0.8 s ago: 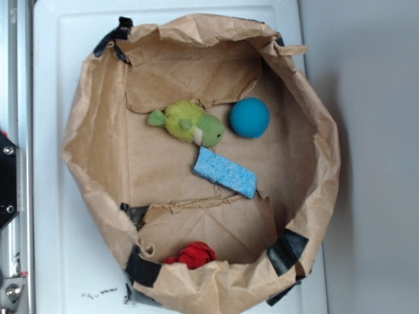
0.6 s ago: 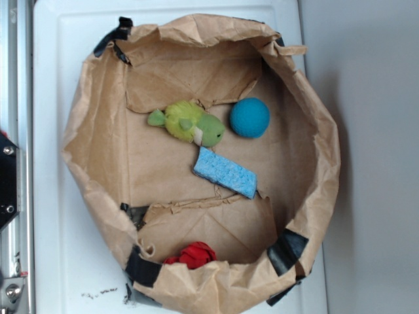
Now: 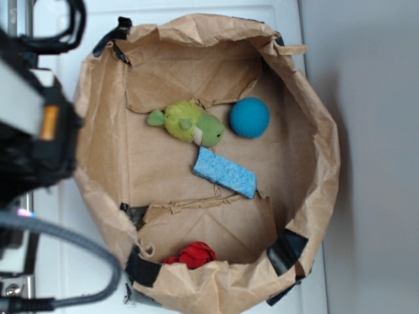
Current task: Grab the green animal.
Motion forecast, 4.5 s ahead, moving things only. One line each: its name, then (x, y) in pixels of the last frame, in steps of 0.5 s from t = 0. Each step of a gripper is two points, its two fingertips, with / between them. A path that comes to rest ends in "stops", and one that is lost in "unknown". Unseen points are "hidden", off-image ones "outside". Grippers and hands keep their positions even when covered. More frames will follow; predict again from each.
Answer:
green plush animal: (187, 124) (187, 124) (187, 124) (187, 124) (187, 124) (188, 123) (199, 123) (212, 123) (177, 118) (152, 107)
blue ball: (249, 118) (249, 118) (249, 118) (249, 118) (249, 118) (249, 118) (252, 118) (255, 119) (243, 120) (237, 120)
blue sponge: (225, 173) (225, 173) (225, 173) (225, 173) (225, 173) (225, 173) (231, 176) (245, 182) stops
robot's right gripper: (43, 156)/(18, 270) (97, 153)/(69, 256) (225, 128)/(192, 201) (215, 107)/(184, 170) (217, 106)/(186, 169) (206, 127)/(176, 179) (230, 129)/(203, 179) (237, 136)/(217, 176) (211, 137)/(187, 174) (197, 108)/(178, 158)

